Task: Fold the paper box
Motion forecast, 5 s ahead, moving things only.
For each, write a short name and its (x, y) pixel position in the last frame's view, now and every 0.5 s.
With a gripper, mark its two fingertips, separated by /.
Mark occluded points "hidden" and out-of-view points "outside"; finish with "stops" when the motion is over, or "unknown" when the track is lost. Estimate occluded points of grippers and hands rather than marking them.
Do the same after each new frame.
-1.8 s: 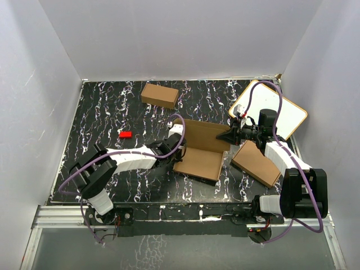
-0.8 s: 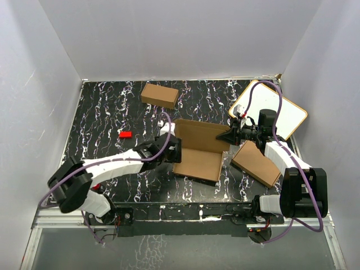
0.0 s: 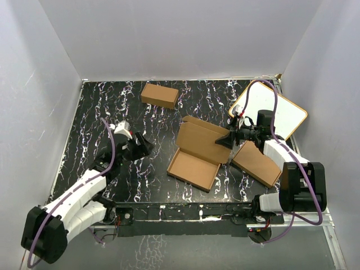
small red block: (125, 134) (125, 134) (125, 134) (125, 134) (126, 135) (133, 137) (150, 142) (168, 147) (183, 153) (191, 161) (196, 166)
robot's left gripper: (141, 149)/(153, 145) (131, 147)/(142, 137) (119, 142)/(129, 128) (118, 140)/(127, 128) (121, 140)/(127, 132) (123, 138)/(126, 135) (128, 141)/(131, 137) (160, 142)/(163, 140) (189, 155)/(192, 156) (196, 164)/(200, 165) (194, 163)/(200, 166)
robot's right gripper: (215, 141)/(218, 132) (224, 134)/(233, 121) stops

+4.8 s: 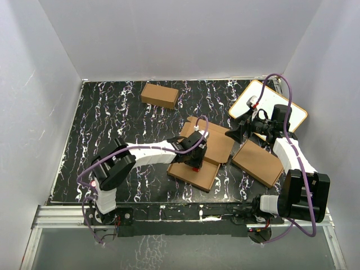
robot's left gripper: (196, 164)/(200, 165) (192, 163)/(201, 167) (183, 147)/(199, 156) (166, 124)/(180, 128) (177, 122)/(184, 122) (185, 126)/(188, 125) (189, 129)/(190, 129) (181, 130)/(181, 130) (171, 131)/(172, 131) (173, 131)/(173, 132) (174, 131)/(175, 131)
robot's right gripper: (225, 132)/(234, 120) (225, 132)/(234, 120) (227, 132)/(236, 120) (227, 132)/(235, 119) (227, 132)/(235, 120) (227, 132)/(235, 120) (227, 132)/(235, 120) (226, 133)/(233, 122) (220, 137)/(225, 131) (217, 135)/(221, 132) (218, 132)/(219, 131)

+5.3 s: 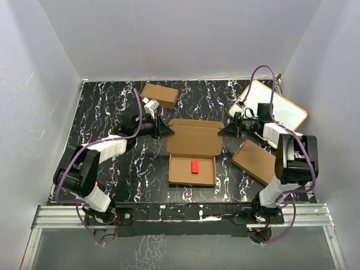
brown paper box with hinged lid: (194, 152) (194, 153) (194, 154) (194, 154) (193, 152) (193, 145) (195, 138) (197, 132) stops
small red block: (195, 167) (196, 167) (196, 168) (196, 168) (194, 165) (193, 157) (192, 150) (192, 144) stops
robot's left gripper: (173, 132)/(174, 132) (159, 127)/(171, 132) (163, 132)/(171, 135) (168, 132)/(171, 133) (170, 131)/(171, 132) (167, 121)/(168, 121) (171, 114)/(172, 114) (175, 115)/(176, 115) (176, 112)/(177, 112) (175, 114)/(176, 114) (176, 119)/(177, 119)
robot's right gripper: (218, 132)/(218, 132) (219, 133)/(219, 133) (218, 134)/(219, 134) (218, 134)/(219, 134) (217, 133)/(217, 133) (211, 113)/(212, 112) (213, 105)/(214, 105) (217, 110)/(218, 110) (216, 104)/(217, 104) (216, 110)/(218, 110) (217, 114)/(218, 113)

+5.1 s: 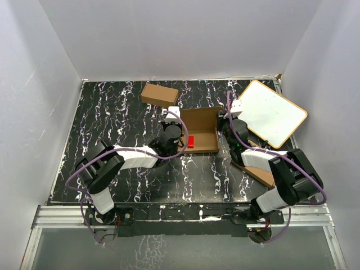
brown paper box with hinged lid: (199, 131) (199, 133) (199, 136) (199, 138) (199, 141) (202, 143) stops
robot's left gripper: (176, 120)/(177, 120) (176, 123)/(177, 123) (176, 127)/(177, 127) (176, 133)/(176, 133) (177, 135)/(178, 135) (180, 136)/(180, 136) (180, 136)/(181, 136) (180, 136)/(181, 136) (181, 136)/(182, 136) (182, 136)/(182, 136) (181, 138)/(185, 139)
robot's right gripper: (217, 114)/(218, 114) (217, 117)/(218, 117) (216, 121)/(217, 121) (215, 125)/(217, 125) (211, 131)/(219, 128) (217, 137)/(231, 129) (222, 150)/(234, 134) (224, 151)/(229, 130) (209, 148)/(210, 131) (209, 140)/(210, 134) (211, 137)/(211, 136)

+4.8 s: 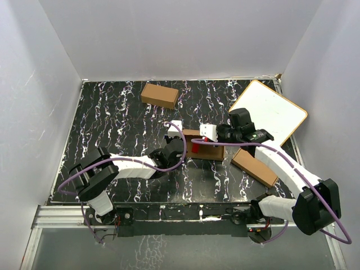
brown paper box with hinged lid: (204, 145) (203, 145) (203, 146) (203, 146) (203, 147) (203, 148) (204, 150) (204, 150) (204, 150) (204, 151) (201, 156)
robot's left gripper: (182, 137)/(183, 137) (176, 140)/(184, 140) (167, 139)/(178, 142) (176, 137)/(183, 138) (180, 141)/(187, 142) (182, 147)/(186, 147) (181, 152)/(185, 152) (178, 150)/(185, 150) (167, 148)/(182, 147) (170, 149)/(184, 148) (169, 156)/(182, 152)
robot's right gripper: (210, 137)/(211, 136) (211, 138)/(211, 137) (211, 143)/(211, 141) (211, 149)/(211, 148) (211, 153)/(211, 152) (211, 160)/(211, 157) (213, 169)/(212, 159) (217, 155)/(220, 142) (226, 141)/(230, 140) (223, 146)/(225, 145) (217, 147)/(219, 147)

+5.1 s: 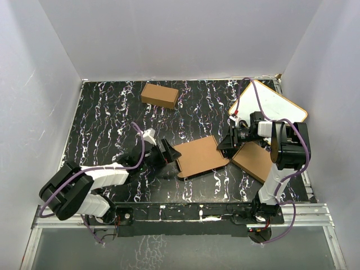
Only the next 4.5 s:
brown paper box with hinged lid: (201, 157) (201, 157) (201, 158) (201, 158) (200, 156) (202, 156) (202, 155) (202, 155) (199, 154) (192, 145)
robot's left gripper: (167, 158)/(181, 153) (169, 162)/(180, 155) (171, 163)/(180, 154) (174, 164)/(183, 154) (174, 160)/(185, 152) (171, 156)/(183, 150) (177, 160)/(187, 151) (182, 157)/(186, 152) (181, 153)/(183, 149) (175, 146)/(176, 141)
robot's right gripper: (217, 147)/(219, 147) (217, 148)/(218, 148) (218, 146)/(219, 147) (218, 146)/(220, 147) (215, 150)/(216, 150) (219, 148)/(220, 149) (220, 148)/(220, 149) (220, 148)/(220, 149) (222, 144)/(225, 144) (221, 144)/(225, 126)

